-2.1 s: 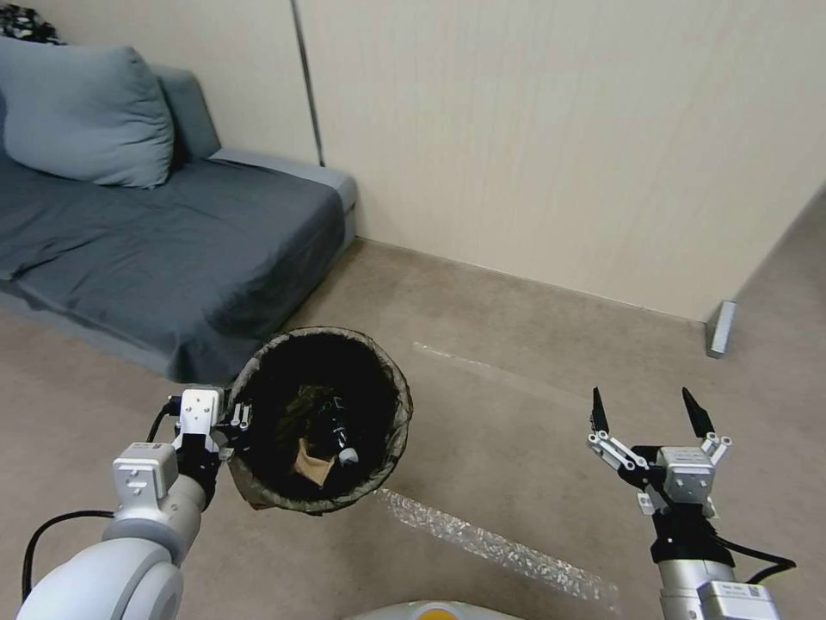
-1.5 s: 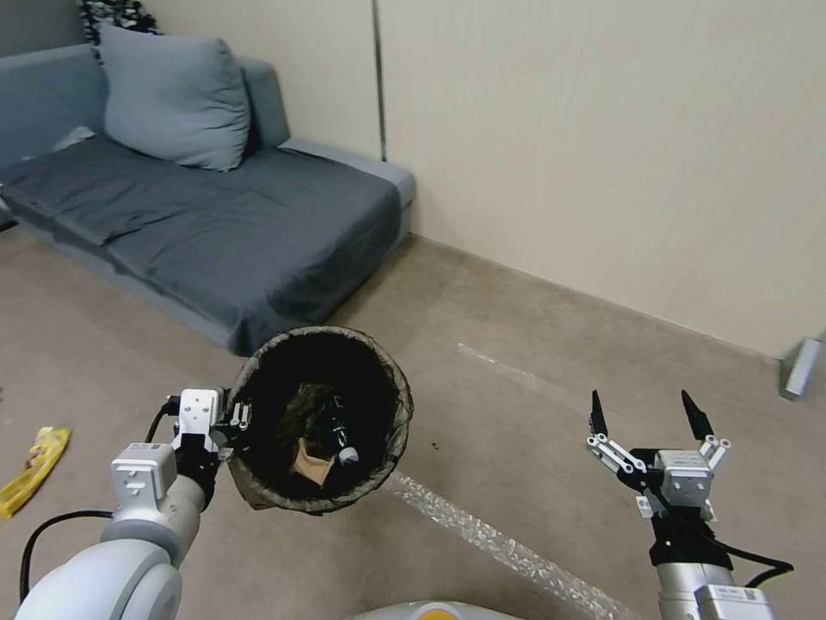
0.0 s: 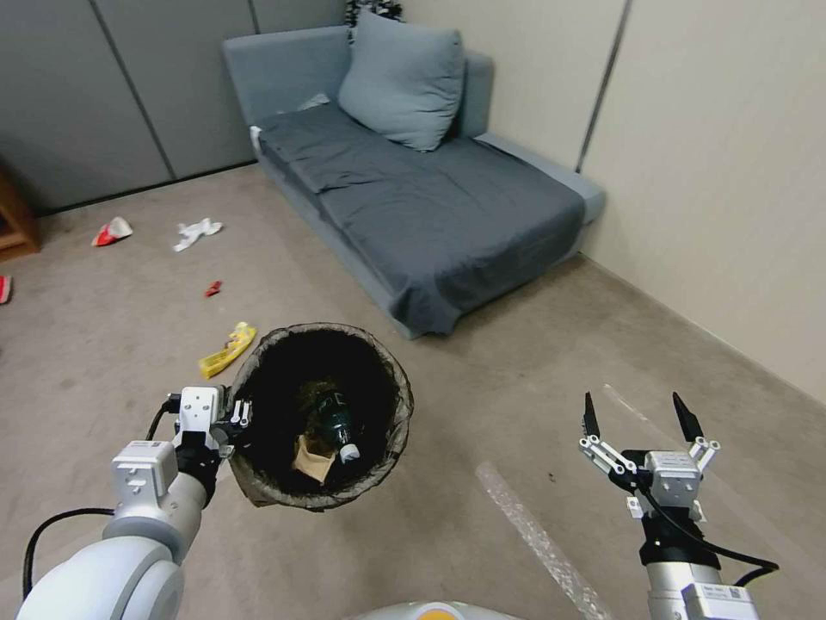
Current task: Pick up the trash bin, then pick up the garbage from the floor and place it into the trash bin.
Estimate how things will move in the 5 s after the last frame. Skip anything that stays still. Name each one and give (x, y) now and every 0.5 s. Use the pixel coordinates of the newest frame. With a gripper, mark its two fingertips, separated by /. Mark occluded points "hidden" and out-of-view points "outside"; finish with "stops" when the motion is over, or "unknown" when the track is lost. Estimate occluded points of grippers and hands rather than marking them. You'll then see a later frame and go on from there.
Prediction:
yellow snack bag: (228, 351) (289, 327) (344, 314) (400, 309) (437, 310) (448, 316) (456, 327) (458, 349) (460, 377) (462, 405) (464, 439)
small red candy wrapper: (213, 288) (279, 270) (340, 258) (401, 252) (441, 252) (453, 257) (461, 266) (463, 281) (464, 300) (467, 319) (469, 340)

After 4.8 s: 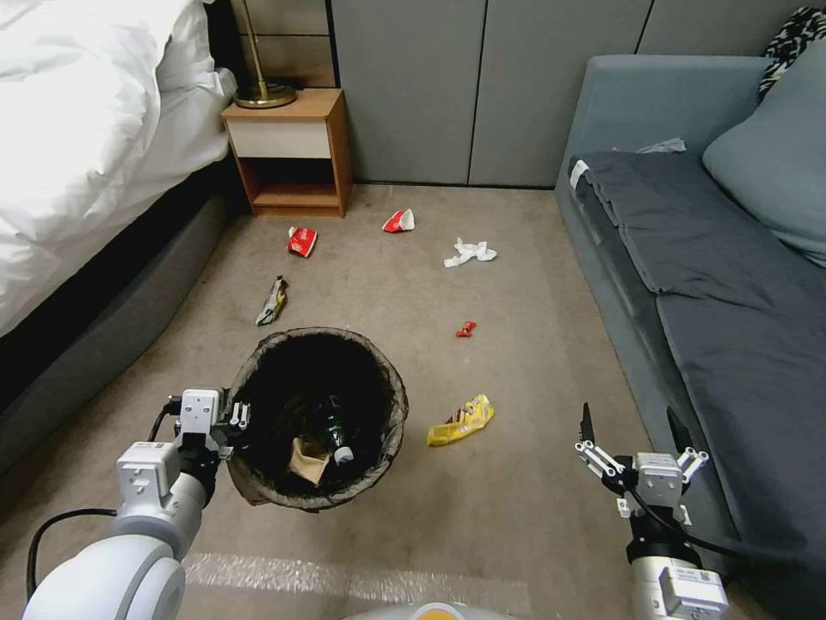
yellow snack bag: (462, 422) (467, 465) (467, 465) (467, 465) (467, 465) (467, 465) (467, 465) (467, 465) (466, 466) (462, 452) (466, 451)
small red candy wrapper: (466, 329) (472, 356) stops
robot's right gripper: (668, 411)/(587, 406) (666, 411)/(586, 405) (608, 413)/(548, 402) (554, 427)/(505, 415) (536, 442)/(491, 433) (521, 445)/(477, 438) (515, 453)/(472, 447) (510, 456)/(468, 450) (499, 457)/(476, 454) (488, 456)/(487, 456) (492, 455)/(492, 455)

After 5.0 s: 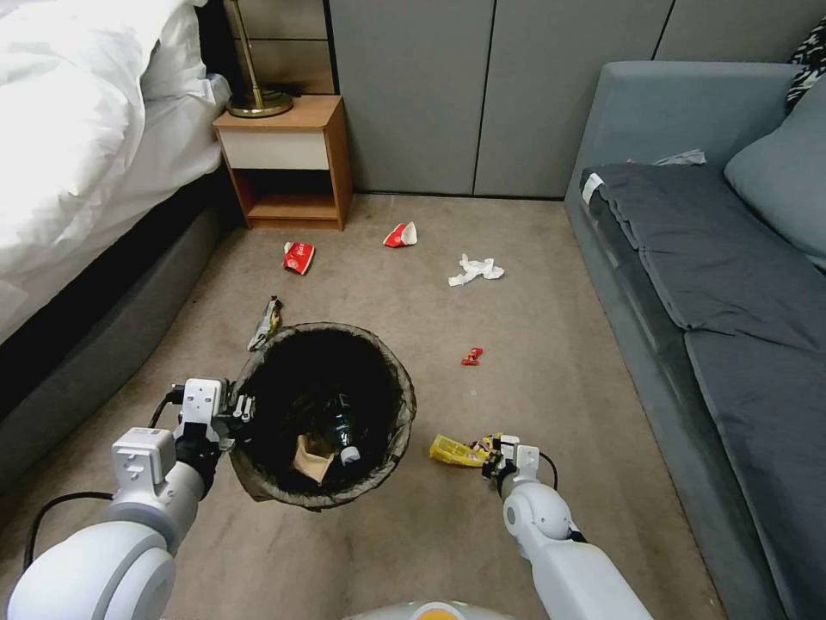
trash bin with black liner: (323, 417) (322, 421) (322, 424) (327, 422) (332, 423) stops
yellow snack bag: (466, 451) (484, 397) (502, 343) (466, 325) (397, 353) (348, 388) (352, 405) (366, 401) (361, 399) (356, 397) (352, 399)
robot's left gripper: (250, 374)/(252, 374) (250, 375)/(253, 376) (250, 383)/(252, 384) (255, 378)/(257, 379) (263, 375)/(266, 375) (267, 376)/(269, 377) (266, 376)/(268, 377) (267, 379)/(269, 379) (267, 376)/(269, 376) (262, 378)/(264, 378) (257, 380)/(259, 381)
robot's right gripper: (492, 455)/(492, 455) (509, 407)/(508, 407) (533, 344)/(532, 344) (502, 312)/(502, 313) (423, 342)/(422, 342) (375, 365)/(374, 365) (384, 371)/(375, 381) (402, 352)/(366, 388) (457, 305)/(396, 352) (504, 287)/(439, 320) (635, 308)/(556, 318)

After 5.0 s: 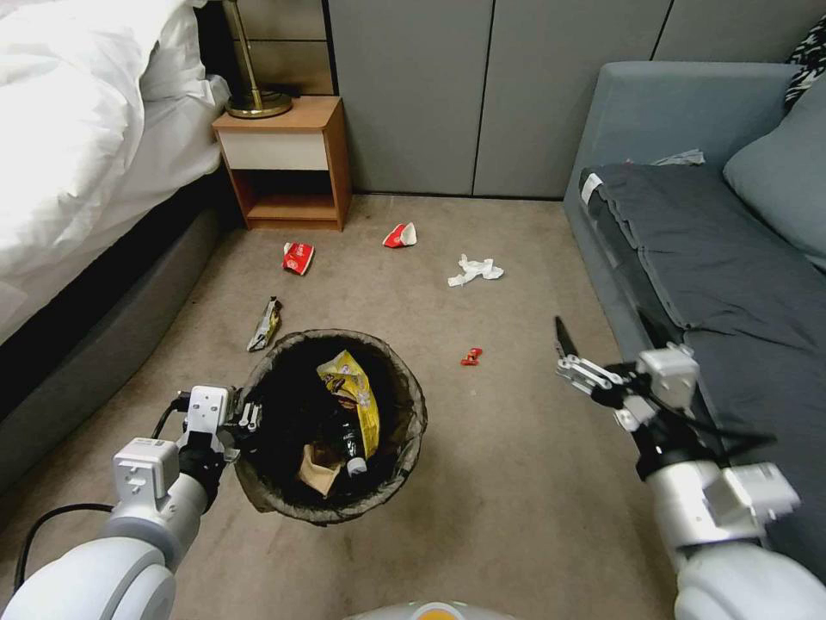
small red candy wrapper: (472, 356) (472, 356) (472, 356) (473, 364) (473, 372) (475, 384) (477, 404) (483, 431) (487, 460) (489, 477) (489, 477)
robot's right gripper: (635, 308)/(556, 318) (644, 372)/(566, 376) (646, 379)/(568, 382) (643, 384)/(566, 386) (641, 385)/(565, 387) (641, 387)/(564, 389) (636, 390)/(561, 392) (635, 390)/(560, 392) (633, 391)/(559, 393) (598, 414)/(535, 416) (547, 437)/(497, 445)

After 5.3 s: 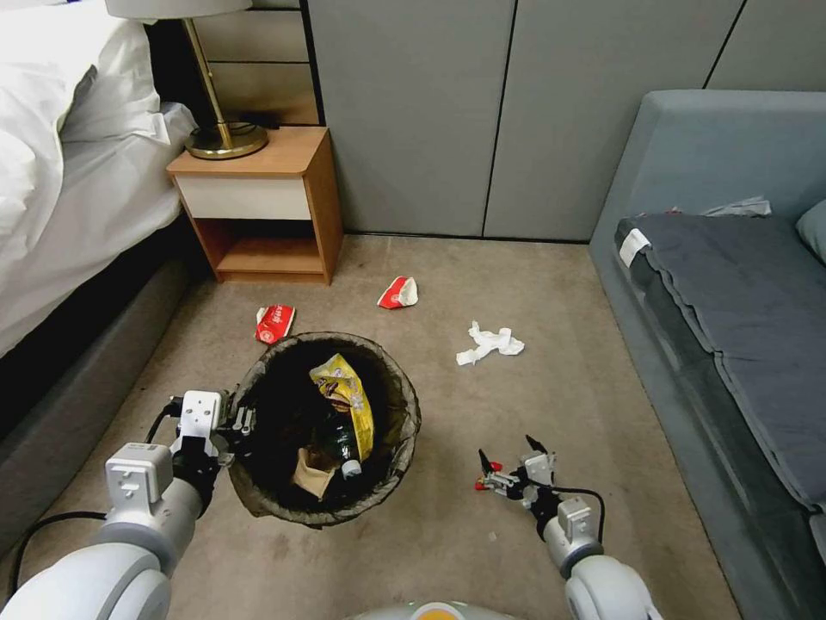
trash bin with black liner: (325, 429) (328, 439) (329, 442) (327, 448) (325, 451) (324, 452) (324, 454) (322, 462) stops
yellow snack bag: (346, 402) (350, 412) (351, 416) (348, 422) (348, 425) (346, 426) (346, 428) (344, 436) stops
robot's left gripper: (250, 386)/(253, 386) (256, 393)/(259, 393) (258, 395)/(260, 395) (256, 400)/(259, 400) (256, 402)/(258, 402) (255, 402)/(258, 402) (257, 401)/(259, 401) (256, 408)/(258, 409) stops
robot's right gripper: (525, 438)/(480, 453) (507, 448)/(467, 467) (507, 460)/(469, 483) (512, 465)/(475, 492) (519, 458)/(484, 486) (531, 457)/(496, 486) (514, 448)/(481, 478) (504, 447)/(473, 478) (498, 461)/(467, 493) (504, 465)/(472, 492) (508, 461)/(475, 486)

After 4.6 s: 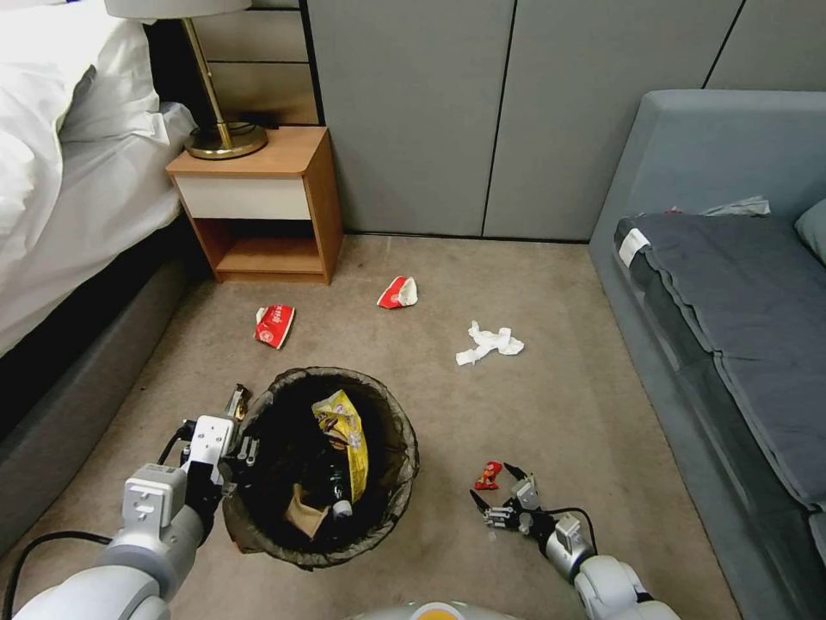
small red candy wrapper: (489, 477) (489, 474) (490, 474) (490, 472) (490, 469) (495, 456) (515, 391) (494, 337) (432, 373) (376, 431) (365, 453)
robot's right gripper: (505, 465)/(472, 491) (507, 459)/(474, 484) (504, 455)/(472, 481) (497, 457)/(474, 476) (485, 461)/(480, 466) (482, 453)/(482, 453) (506, 382)/(506, 382) (486, 334)/(486, 334) (418, 371)/(418, 371) (368, 441)/(367, 441) (353, 457)/(353, 458)

